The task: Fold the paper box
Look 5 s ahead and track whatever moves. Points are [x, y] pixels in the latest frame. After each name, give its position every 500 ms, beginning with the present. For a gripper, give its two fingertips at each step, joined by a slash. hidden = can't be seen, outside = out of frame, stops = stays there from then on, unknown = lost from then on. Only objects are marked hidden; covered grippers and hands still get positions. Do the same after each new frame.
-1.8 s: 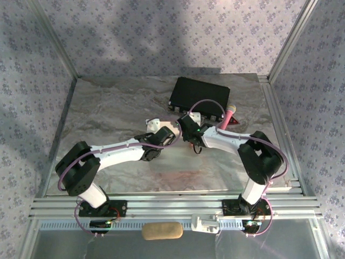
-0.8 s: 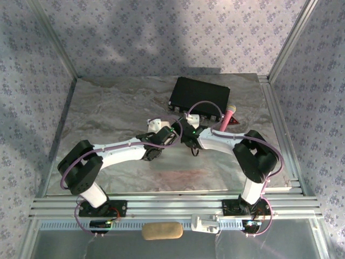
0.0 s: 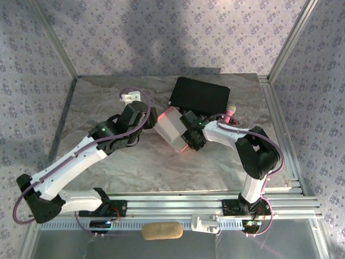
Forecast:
pink paper box: [172, 129] [165, 134] [162, 137] [165, 139] [166, 140] [166, 141] [166, 150] stops
robot's left gripper: [137, 113]/[152, 111] [134, 126]/[147, 125] [132, 138]/[146, 137] [136, 130]/[149, 128] [145, 129]/[145, 129] [155, 119]/[155, 119] [162, 129]/[162, 129] [158, 115]/[163, 128] [128, 138]/[140, 140] [138, 138]/[145, 138] [144, 139]/[146, 140]
robot's right gripper: [190, 143]/[190, 144] [174, 154]/[174, 156] [174, 144]/[178, 155] [188, 122]/[195, 131] [196, 129]/[203, 134] [198, 131]/[206, 134] [201, 135]/[209, 137] [198, 134]/[207, 133] [192, 136]/[200, 133] [189, 138]/[195, 135] [190, 138]/[193, 137]

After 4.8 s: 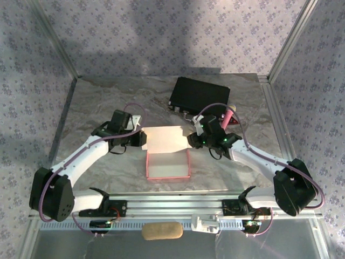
pink paper box: [168, 152] [168, 149] [166, 145] [162, 134] [165, 137] [168, 140] [171, 139] [173, 139] stops
robot's left gripper: [142, 139]/[145, 139] [145, 139]/[146, 139] [144, 133]/[144, 133] [141, 120]/[142, 120] [142, 126]/[143, 126] [146, 132]/[147, 132] [148, 134]/[149, 134] [148, 131]/[151, 131] [141, 123]/[153, 125] [144, 127]/[155, 128] [146, 130]/[156, 132]
robot's right gripper: [189, 138]/[194, 136] [190, 137]/[191, 137] [187, 132]/[188, 132] [182, 122]/[182, 122] [183, 125]/[183, 125] [187, 128]/[187, 128] [186, 128]/[195, 127] [203, 113]/[214, 116] [202, 106]/[211, 112] [196, 111]/[204, 118] [197, 114]/[203, 120]

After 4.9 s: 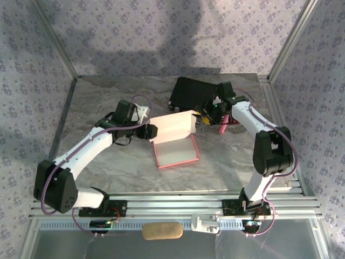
pink paper box: [174, 139] [176, 140] [175, 142] [175, 143] [175, 143] [176, 144] [178, 146] [178, 146] [181, 146] stops
robot's left gripper: [146, 130]/[156, 132] [150, 134]/[156, 135] [152, 127]/[154, 127] [146, 129]/[156, 130] [150, 129]/[157, 131] [155, 131]/[158, 132] [150, 132]/[159, 134] [153, 132]/[159, 135] [158, 133]/[160, 134] [158, 131]/[163, 134] [159, 127]/[164, 130]
robot's right gripper: [196, 113]/[203, 120] [196, 115]/[202, 121] [192, 124]/[197, 130] [193, 125]/[197, 131] [193, 124]/[198, 130] [194, 125]/[198, 130] stops

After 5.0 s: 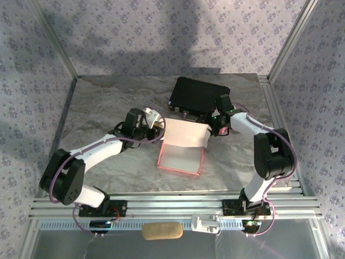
pink paper box: [183, 146] [184, 147] [178, 143] [172, 138] [169, 136] [170, 138] [174, 133] [174, 130] [174, 127] stops
robot's left gripper: [159, 127]/[164, 130] [163, 129]/[165, 131] [160, 127]/[160, 127] [149, 119]/[149, 119] [148, 122]/[148, 122] [151, 122]/[151, 122] [151, 124]/[151, 124] [151, 124]/[151, 124] [150, 120]/[150, 120] [153, 121]/[153, 121] [153, 121]/[153, 121]
robot's right gripper: [195, 126]/[199, 131] [195, 126]/[199, 131] [196, 126]/[200, 131] [189, 119]/[193, 124] [185, 123]/[189, 130] [186, 126]/[190, 133] [198, 123]/[201, 130] [198, 117]/[201, 122] [200, 102]/[203, 107] [198, 106]/[200, 110] [192, 105]/[194, 110]

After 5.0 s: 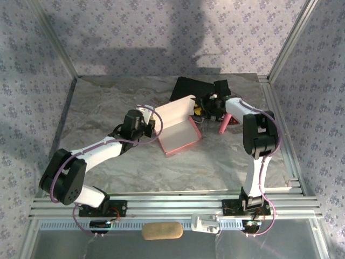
pink paper box: [176, 126] [176, 126] [176, 126] [175, 126] [175, 127] [177, 129] [179, 132] [186, 131] [184, 133] [181, 134] [179, 134]
robot's left gripper: [153, 121]/[153, 121] [153, 121]/[153, 121] [153, 121]/[153, 121] [153, 120]/[153, 120] [153, 120]/[153, 120] [155, 122]/[155, 122] [156, 124]/[156, 124] [162, 125]/[162, 125] [159, 125]/[159, 126] [157, 125]/[158, 125] [157, 123]/[158, 123]
robot's right gripper: [192, 105]/[194, 110] [190, 106]/[192, 111] [189, 106]/[191, 112] [188, 105]/[190, 112] [188, 105]/[190, 114] [190, 108]/[192, 117] [191, 111]/[194, 122] [200, 106]/[205, 117] [217, 110]/[224, 115] [205, 121]/[211, 121] [199, 119]/[205, 117]

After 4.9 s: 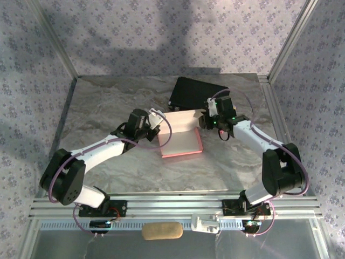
robot's left gripper: [157, 123]/[157, 124] [157, 122]/[157, 122] [155, 112]/[155, 112] [155, 118]/[155, 118] [156, 122]/[156, 122] [156, 126]/[156, 126] [157, 126]/[157, 126] [161, 136]/[161, 136] [161, 141]/[161, 141] stops
robot's right gripper: [200, 121]/[206, 120] [198, 119]/[199, 119] [195, 118]/[195, 118] [193, 123]/[193, 122] [194, 125]/[195, 125] [195, 127]/[195, 127] [196, 128]/[196, 128] [198, 129]/[198, 129] [195, 135]/[205, 135] [201, 130]/[211, 132] [190, 106]/[195, 108]

